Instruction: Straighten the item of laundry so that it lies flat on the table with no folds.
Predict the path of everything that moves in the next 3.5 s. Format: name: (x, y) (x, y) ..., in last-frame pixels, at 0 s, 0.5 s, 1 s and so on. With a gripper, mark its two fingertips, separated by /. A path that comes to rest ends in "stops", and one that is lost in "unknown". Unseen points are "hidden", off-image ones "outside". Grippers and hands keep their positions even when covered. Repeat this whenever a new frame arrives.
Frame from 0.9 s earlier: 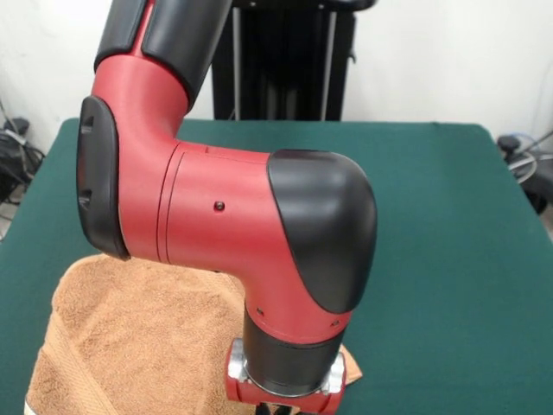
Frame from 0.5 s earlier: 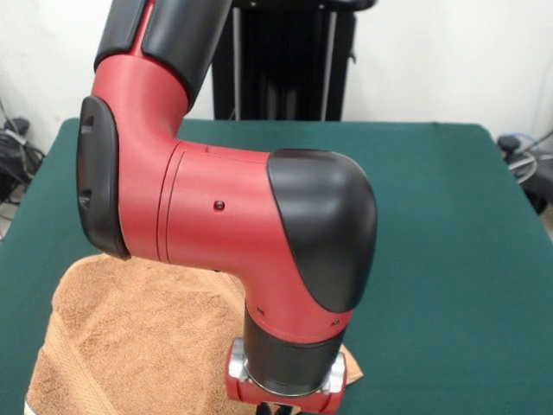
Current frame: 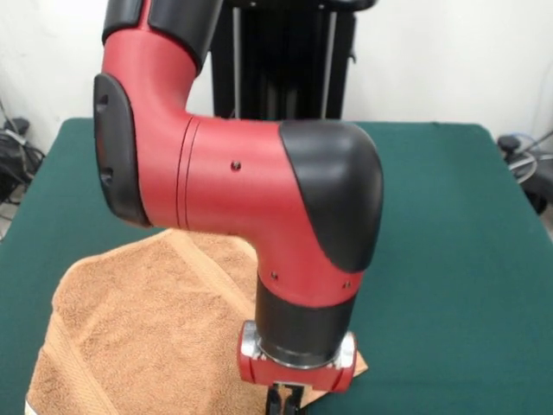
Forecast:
orange towel: (174, 354) (222, 352) (285, 353) (351, 359) (374, 362) stops
gripper: outside (346, 391)/(346, 391) (431, 359)/(431, 359) (516, 344)/(516, 344) outside/(509, 341) (513, 362)/(464, 352) (481, 370)/(433, 358) (384, 361)/(336, 346)

